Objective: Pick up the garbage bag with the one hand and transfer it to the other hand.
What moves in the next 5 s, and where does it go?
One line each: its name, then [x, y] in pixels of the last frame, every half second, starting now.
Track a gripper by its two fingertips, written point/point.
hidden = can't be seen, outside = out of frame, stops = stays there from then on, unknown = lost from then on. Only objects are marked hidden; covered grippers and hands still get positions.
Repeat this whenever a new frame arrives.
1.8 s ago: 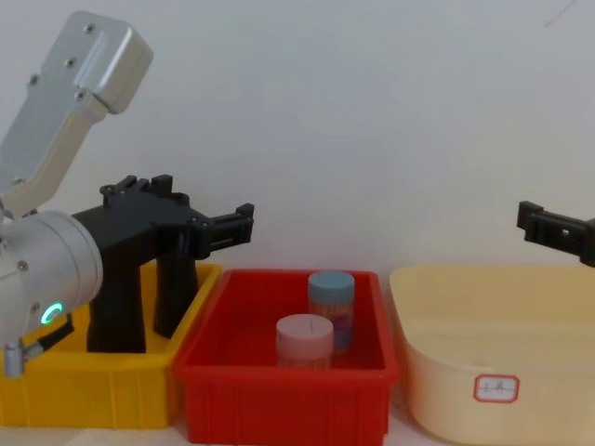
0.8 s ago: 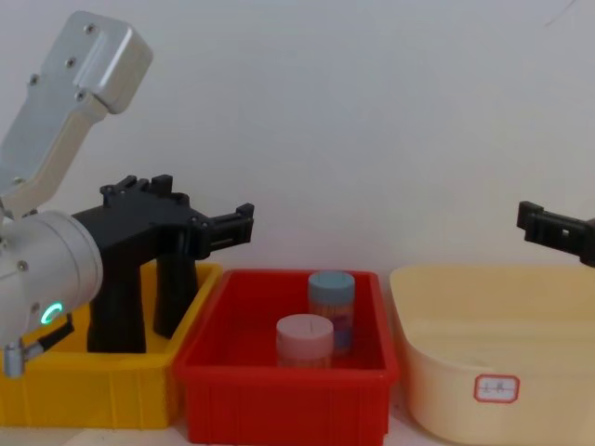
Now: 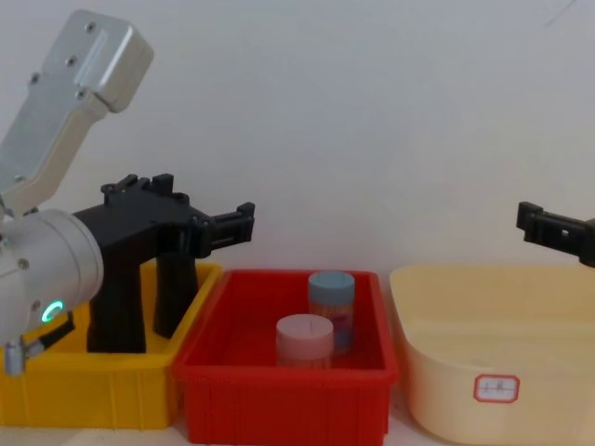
left gripper: [248, 222]/[165, 189] [249, 176]/[167, 152] [154, 171]/[76, 154] [70, 177]/[1, 165] [78, 216]/[9, 202] [104, 238]/[45, 227] [139, 242]/[84, 234] [149, 242]/[102, 234] [142, 240]/[115, 235] stops
right gripper: [522, 221]/[593, 249] [493, 185]/[561, 197] [420, 163]/[445, 171] [351, 146]/[342, 151] [323, 150]/[314, 154] [316, 159]/[306, 162] [310, 168]/[300, 172] [307, 177]/[297, 181] [287, 207]/[278, 212] [251, 255]/[244, 260] [256, 288]/[249, 296]

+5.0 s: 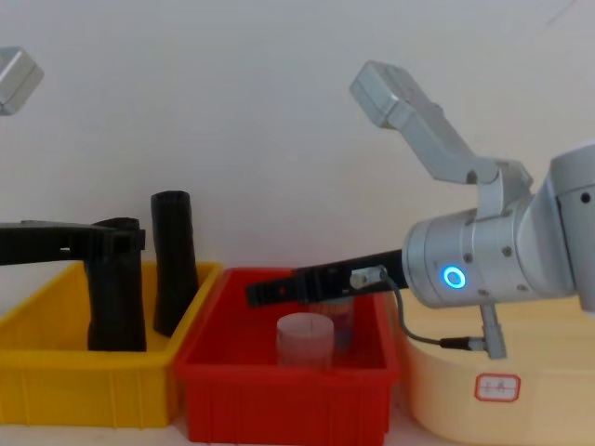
black garbage bag roll: [116, 295] [116, 295] [116, 295] [116, 295] [116, 294] [127, 257] [155, 167] [209, 91] [315, 63] [429, 82] [476, 109]
pink-lidded toothpick jar: [305, 358] [305, 358] [305, 358] [306, 357] [308, 356] [319, 319] [348, 225] [413, 140] [484, 96] hidden hidden
left gripper: [140, 240]/[118, 235] [140, 240]/[118, 235] [140, 240]/[118, 235] [140, 240]/[118, 235] [140, 239]/[118, 234] [148, 198]/[125, 195] [167, 99]/[143, 98] [213, 23]/[188, 24] [314, 0]/[285, 0] [426, 0]/[395, 2] [476, 18]/[445, 22]
right gripper: [256, 288]/[249, 296] [267, 305]/[262, 317] [273, 317]/[269, 332] [277, 322]/[271, 334] [281, 324]/[276, 332] [293, 285]/[288, 292] [325, 189]/[319, 193] [390, 102]/[386, 103] [459, 59]/[457, 57] outside outside

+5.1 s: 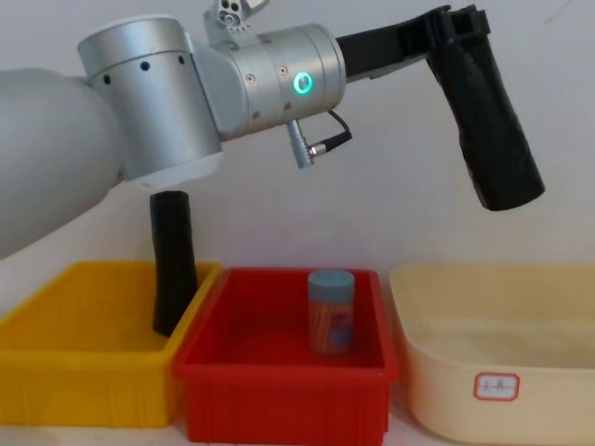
black garbage bag roll: [484, 113] [496, 131] [503, 146] [501, 154] [496, 160] [503, 146] [502, 136] [500, 133] [501, 133] [520, 158] [530, 291]
left gripper: [484, 22]/[454, 27] [496, 42]/[466, 45] [505, 59]/[474, 61] [503, 68]/[472, 69] [497, 74]/[468, 75] [513, 54]/[483, 56] [526, 40]/[495, 44] [529, 38]/[498, 41] [543, 30]/[498, 41] [555, 23]/[491, 43] [556, 23]/[491, 43]
right gripper: outside [593, 203]/[593, 209] [538, 189]/[573, 193] [505, 186]/[538, 190] [478, 187]/[500, 191] [454, 195]/[463, 198] [451, 193]/[456, 196] [455, 191]/[459, 194] [457, 191]/[461, 194] [479, 183]/[487, 185] [490, 181]/[508, 180]

